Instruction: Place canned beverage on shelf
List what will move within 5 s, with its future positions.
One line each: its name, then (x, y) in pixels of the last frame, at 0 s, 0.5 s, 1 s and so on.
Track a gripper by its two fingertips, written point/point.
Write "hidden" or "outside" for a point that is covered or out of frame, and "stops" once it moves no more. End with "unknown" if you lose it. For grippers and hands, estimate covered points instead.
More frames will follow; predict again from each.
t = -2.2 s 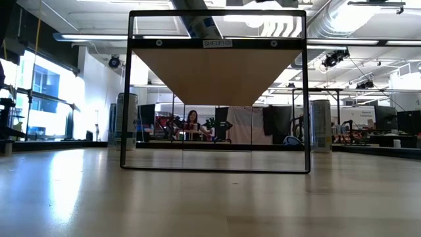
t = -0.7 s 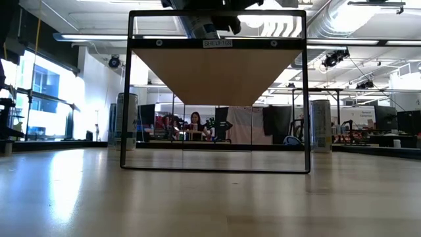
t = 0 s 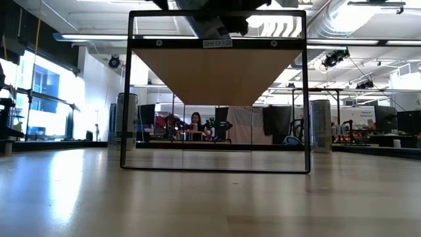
silver beverage can: (208, 20) (242, 13) (244, 9) (221, 12) (211, 14) (210, 17) (211, 22) (209, 25) (205, 28) stops
robot's left gripper: (165, 11)/outside outside outside outside outside outside (165, 3)/outside (170, 16)/outside stops
robot's right gripper: (196, 18)/(202, 31) (230, 2)/(233, 18) outside/(243, 4) outside/(217, 7) outside/(207, 7) outside/(207, 14) (203, 7)/(208, 25) (202, 17)/(207, 32) (194, 30)/(200, 44) (194, 40)/(202, 55) (194, 40)/(202, 56)

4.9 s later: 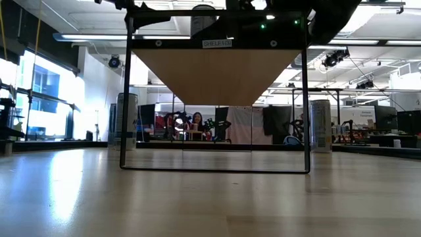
robot's left gripper: (171, 19)/outside (171, 18)/outside (171, 17)/outside (171, 18)/outside (171, 19)/outside (171, 19)/outside (162, 7)/outside (154, 5)/outside (153, 11)/outside (152, 15)/outside (152, 16)/outside
robot's right gripper: (194, 41)/(202, 57) (195, 40)/(203, 59) (212, 41)/(223, 62) (236, 0)/(236, 38) outside/(238, 30) (202, 22)/(231, 37) (181, 24)/(217, 38) (184, 28)/(220, 38) (188, 38)/(222, 44) (189, 42)/(222, 47) (195, 47)/(214, 51)

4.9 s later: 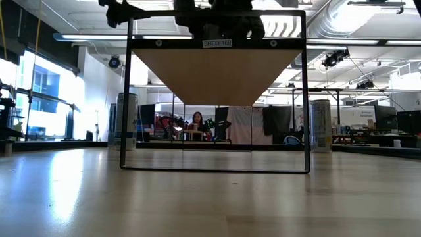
silver beverage can: (207, 30) (219, 25) (227, 22) (225, 22) (224, 24) (225, 29) stops
robot's right gripper: (194, 46)/(216, 51) (194, 46)/(213, 48) (223, 45)/(237, 49) (211, 19)/(216, 36) (213, 26)/(215, 39) (215, 32)/(216, 45) (214, 31)/(216, 46) (214, 29)/(216, 45) (212, 25)/(217, 47) (211, 24)/(217, 49) (212, 23)/(219, 53)

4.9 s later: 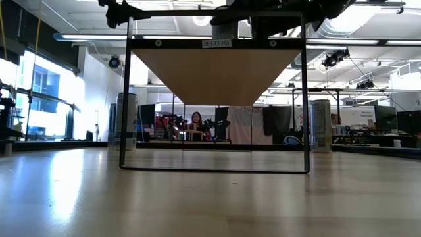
robot's right gripper: (212, 24)/(218, 53) (228, 21)/(230, 51) (266, 19)/(268, 54) (297, 24)/(303, 64) outside/(283, 25) outside (192, 13)/(235, 37) (207, 24)/(250, 41) (204, 23)/(245, 40) (203, 31)/(240, 43) (201, 38)/(237, 47)

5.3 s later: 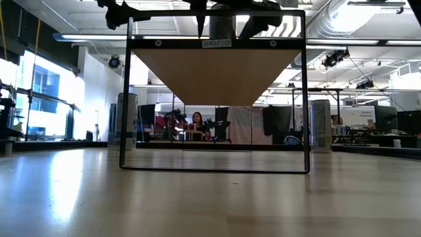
silver beverage can: (222, 30) (227, 27) (232, 25) (235, 23) (234, 23) (234, 22) (216, 27) (201, 33) (197, 37) (198, 41) (198, 43)
robot's left gripper: (151, 18)/outside (151, 18)/outside (151, 18)/outside (151, 18)/outside (151, 18)/outside (153, 10)/outside (153, 8)/outside outside outside stops
robot's right gripper: (202, 38)/(236, 47) (209, 39)/(230, 44) (211, 39)/(233, 41) (235, 29)/(253, 26) (255, 20)/(271, 25) (232, 6)/(239, 24) (214, 29)/(223, 41) (189, 42)/(202, 50) (185, 52)/(199, 60) (185, 52)/(201, 61) (187, 50)/(205, 60)

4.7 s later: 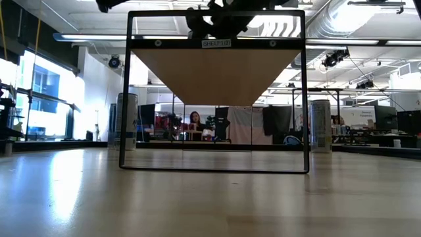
robot's right gripper: (188, 53)/(205, 63) (185, 49)/(202, 60) (183, 49)/(201, 60) (184, 50)/(204, 62) (208, 51)/(227, 61) (206, 46)/(218, 56) (181, 53)/(182, 53) (187, 55)/(187, 55) (190, 59)/(190, 59) (194, 63)/(194, 63) (200, 63)/(200, 63)

